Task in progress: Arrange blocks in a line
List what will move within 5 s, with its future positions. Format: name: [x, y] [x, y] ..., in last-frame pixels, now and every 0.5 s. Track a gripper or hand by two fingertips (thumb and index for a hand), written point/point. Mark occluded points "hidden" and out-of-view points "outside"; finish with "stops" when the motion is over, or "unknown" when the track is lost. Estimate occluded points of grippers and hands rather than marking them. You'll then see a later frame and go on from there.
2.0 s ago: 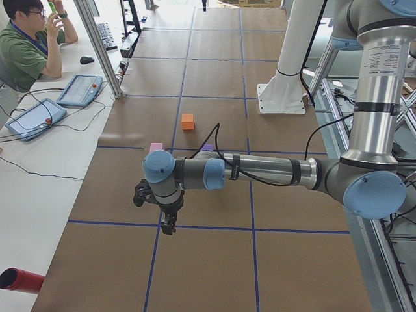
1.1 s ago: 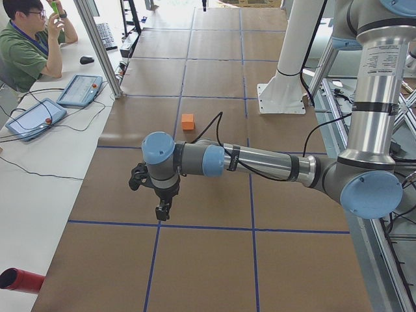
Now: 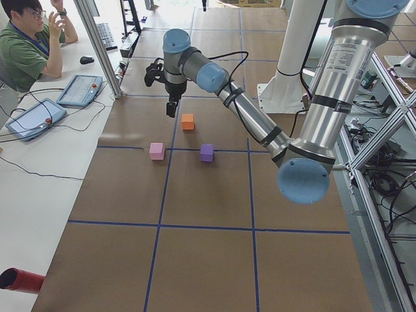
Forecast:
orange block: [188, 122] [188, 122] [188, 122] [188, 122] [188, 122] [188, 122] [188, 121] [186, 113] [184, 106] [182, 101] [179, 119]
human hand on the left: [55, 16]/[57, 13] [55, 17]/[55, 12] [57, 18]/[59, 14] [57, 18]/[61, 15] [56, 18]/[60, 16] [55, 19]/[60, 17] [56, 21]/[60, 20] [56, 21]/[60, 20] [55, 21]/[59, 20] [56, 21]/[60, 20] [60, 22]/[64, 21]
robot's left gripper: [172, 118]/[178, 101] [186, 98]/[188, 84] [191, 108]/[192, 97] [186, 118]/[188, 107] [182, 124]/[185, 113] [182, 127]/[185, 116] [184, 127]/[186, 116] [186, 125]/[187, 118] [189, 113]/[190, 107] [178, 103]/[180, 97] [174, 124]/[177, 117]

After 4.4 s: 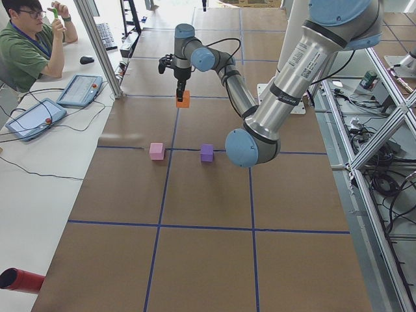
orange block: [183, 99] [179, 117] [175, 135] [176, 146] [185, 144] [188, 144] [189, 144] [190, 144] [187, 146] [185, 148] [185, 149]
human hand on the left: [55, 21]/[59, 19] [60, 22]/[64, 21] [64, 24]/[68, 23] [65, 23]/[69, 22] [60, 19]/[63, 16] [58, 18]/[60, 14] [57, 18]/[60, 15] [57, 18]/[60, 16] [61, 21]/[66, 19] [64, 24]/[70, 22] [60, 21]/[65, 20]
robot's left gripper: [180, 102]/[182, 96] [175, 122]/[177, 115] [170, 141]/[172, 133] [173, 152]/[174, 145] [184, 149]/[184, 142] [188, 147]/[188, 139] [188, 149]/[189, 142] [188, 148]/[188, 141] [185, 149]/[186, 142] [182, 151]/[184, 144] [183, 152]/[184, 145]

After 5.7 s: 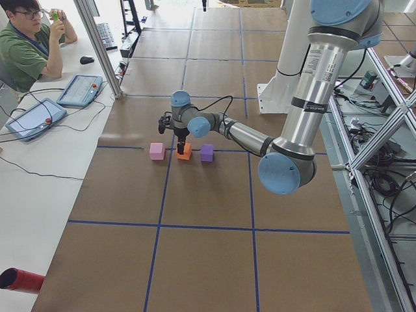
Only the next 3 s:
green handheld tool: [55, 17] [59, 19] [62, 21] [62, 15] [59, 7] [60, 13] [61, 17]
human hand on the left: [57, 22]/[60, 21] [61, 27]/[67, 28] [66, 32]/[74, 35] [65, 29]/[73, 32] [63, 23]/[68, 24] stops
human hand on the right: [55, 14]/[50, 13] [55, 12]/[51, 11] [56, 10]/[52, 8] [55, 9]/[51, 6] [55, 8]/[50, 4] [54, 9]/[49, 6] [54, 10]/[48, 7]
robot's left gripper: [181, 154]/[184, 140] [167, 150]/[172, 136] [152, 170]/[160, 154] [161, 200]/[170, 180] [167, 215]/[174, 194] [168, 223]/[173, 200] [168, 224]/[173, 201]

